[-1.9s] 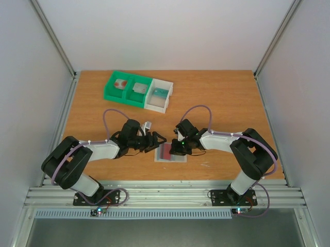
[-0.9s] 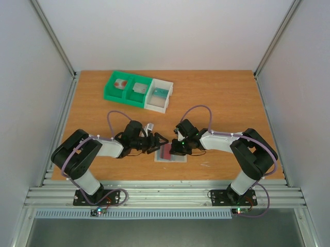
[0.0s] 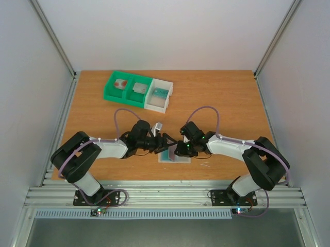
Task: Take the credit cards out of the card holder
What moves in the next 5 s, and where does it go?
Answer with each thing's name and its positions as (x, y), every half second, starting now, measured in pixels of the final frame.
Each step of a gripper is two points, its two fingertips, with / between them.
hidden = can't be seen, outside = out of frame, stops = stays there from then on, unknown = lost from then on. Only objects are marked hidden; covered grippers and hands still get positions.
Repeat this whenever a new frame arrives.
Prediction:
red and white card: (172, 152) (174, 152) (177, 153) (179, 153) (179, 153) (178, 152) (172, 151) (156, 137) (133, 119) (116, 103) (113, 92)
robot's left gripper: (170, 147)/(176, 142) (178, 147)/(185, 143) (173, 147)/(180, 144) (172, 150)/(177, 148) (175, 151)/(178, 149) (175, 149)/(175, 149) (170, 147)/(170, 147) (156, 135)/(156, 135) (128, 118)/(128, 118) (112, 103)/(112, 103) (107, 92)/(107, 92)
robot's right gripper: (175, 153)/(179, 153) (184, 150)/(189, 150) (185, 150)/(188, 151) (183, 154)/(185, 154) (183, 154)/(185, 154) (183, 154)/(185, 154) (183, 154)/(185, 154) (180, 148)/(190, 149) (176, 143)/(192, 144) (177, 143)/(194, 144) (177, 140)/(194, 140)

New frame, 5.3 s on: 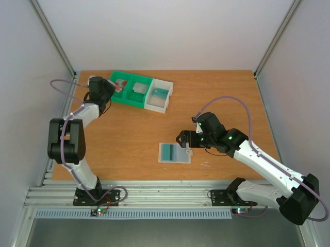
robot's left gripper: (110, 86)/(110, 86) (115, 79)/(115, 79) (116, 84)/(116, 84) (116, 83)/(117, 82) (116, 84)/(116, 83) (115, 84)/(116, 84) (115, 82)/(116, 81) (116, 87)/(117, 85) (116, 90)/(116, 90) (117, 92)/(117, 92) (118, 89)/(118, 89)

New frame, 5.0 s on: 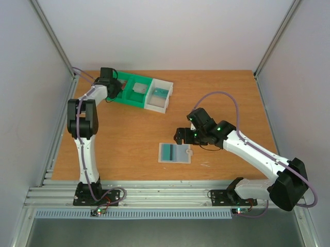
robot's left gripper: (118, 89)/(118, 89) (119, 87)/(119, 87) (120, 85)/(120, 85) (122, 82)/(122, 82) (114, 72)/(118, 65) (119, 95)/(129, 84) (132, 119)/(142, 112) (152, 134)/(159, 130) (161, 145)/(164, 143) (163, 146)/(164, 145) (161, 149)/(162, 148)
robot's right gripper: (174, 138)/(193, 139) (174, 138)/(192, 138) (174, 137)/(193, 137) (175, 137)/(193, 137) (177, 137)/(196, 138) (176, 142)/(192, 143) (175, 146)/(181, 147) (173, 150)/(177, 151) (174, 150)/(177, 151) (172, 150)/(175, 151) (172, 150)/(174, 151)

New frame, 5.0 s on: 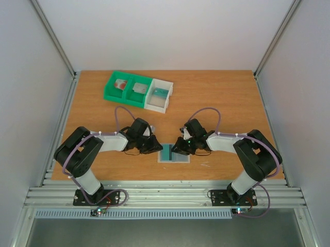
teal card: (167, 152) (167, 152) (168, 153) (169, 153) (171, 152) (176, 151) (182, 149) (177, 135) (176, 134) (175, 137) (174, 137)
robot's left gripper: (161, 149)/(162, 148) (162, 150)/(162, 149) (162, 150)/(162, 149) (162, 150)/(162, 150) (162, 150)/(162, 150) (162, 150)/(162, 150) (159, 148)/(164, 146) (160, 137)/(165, 139) (167, 138)/(170, 145) (167, 138)/(170, 146) (168, 141)/(168, 141)
robot's right gripper: (172, 150)/(174, 151) (172, 151)/(173, 151) (175, 150)/(175, 151) (174, 149)/(176, 150) (175, 149)/(175, 149) (181, 148)/(181, 148) (186, 146)/(186, 146) (183, 131)/(183, 132) (181, 131)/(181, 131) (181, 134)/(181, 134) (180, 133)/(180, 134)

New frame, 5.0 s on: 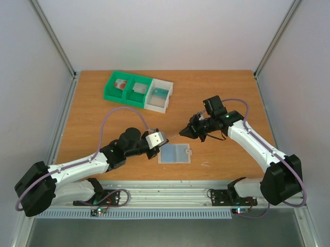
teal card: (174, 137) (170, 129) (160, 102) (155, 89) (157, 86) (160, 89) (162, 91) (162, 90) (161, 93) stops
robot's left gripper: (168, 141)/(168, 141) (163, 132)/(163, 132) (155, 107)/(155, 107) (151, 93)/(151, 93) (154, 89)/(154, 89) (157, 90)/(157, 90) (158, 91)/(159, 91) (157, 90)/(159, 89) (155, 90)/(160, 89) (153, 83)/(160, 81) (146, 97)/(154, 96)
robot's right gripper: (180, 133)/(180, 134) (178, 128)/(187, 137) (179, 132)/(191, 139) (181, 134)/(194, 140) (182, 134)/(196, 140) (183, 134)/(197, 140) (183, 135)/(198, 141) (183, 133)/(199, 139) (185, 133)/(201, 139) (187, 133)/(203, 138) (189, 137)/(198, 140)

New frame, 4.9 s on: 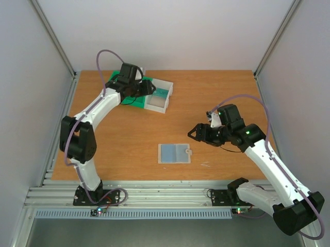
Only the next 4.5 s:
robot's left gripper: (147, 91)/(155, 89) (149, 125)/(158, 124) (159, 143)/(167, 140) (160, 146)/(167, 143) (161, 148)/(168, 144) (161, 149)/(167, 145) (161, 149)/(167, 145) (168, 148)/(174, 143) (161, 143)/(168, 139) (141, 131)/(158, 130)
robot's right gripper: (189, 135)/(200, 138) (186, 144)/(192, 146) (177, 151)/(182, 153) (174, 153)/(179, 155) (172, 153)/(176, 154) (173, 153)/(174, 154) (173, 153)/(174, 154) (173, 153)/(174, 154) (180, 151)/(184, 152) (185, 138)/(203, 140)

